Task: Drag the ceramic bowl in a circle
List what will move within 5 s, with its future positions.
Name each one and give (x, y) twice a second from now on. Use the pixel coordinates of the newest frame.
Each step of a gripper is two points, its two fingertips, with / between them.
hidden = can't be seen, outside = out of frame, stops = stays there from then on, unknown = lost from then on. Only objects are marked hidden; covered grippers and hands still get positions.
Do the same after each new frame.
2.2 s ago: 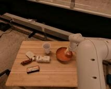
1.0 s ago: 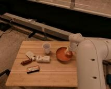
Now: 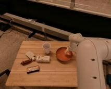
orange ceramic bowl: (64, 55) (64, 55) (64, 55) (65, 55) (66, 57) (67, 60) (65, 63) (61, 64) (59, 62) (58, 58) (60, 54)
robot's right gripper: (65, 55)/(76, 56) (66, 55)/(76, 56) (67, 55)/(74, 56) (72, 57)/(72, 57) (73, 58)/(74, 58) (75, 62)/(76, 62) (73, 63)/(74, 63) (69, 62)/(69, 62) (65, 60)/(65, 60) (65, 56)/(65, 56) (67, 55)/(67, 55)

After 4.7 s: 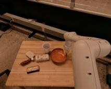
orange ceramic bowl: (58, 56) (62, 54) (66, 55) (69, 56) (71, 60) (69, 63) (65, 64) (61, 63) (58, 60) (58, 56) (60, 52)
robot's right gripper: (65, 55)/(66, 55) (69, 55)/(69, 55) (73, 56)/(74, 56) (78, 58)/(78, 58) (79, 61)/(79, 61) (76, 63)/(77, 63) (72, 62)/(72, 61) (67, 60)/(67, 60) (64, 58)/(65, 57) (65, 55)/(65, 54) (68, 53)/(68, 53)

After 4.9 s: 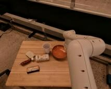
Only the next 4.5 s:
orange ceramic bowl: (60, 52) (61, 51) (63, 52) (67, 54) (70, 56) (68, 58) (66, 59) (64, 60) (63, 61) (62, 61)
robot's right gripper: (67, 53)/(67, 53) (68, 53)/(68, 53) (68, 53)/(68, 53) (74, 55)/(74, 55) (78, 56)/(79, 56) (75, 57)/(76, 57) (72, 58)/(73, 58) (68, 59)/(74, 58) (64, 59)/(72, 57) (62, 60)/(70, 56)

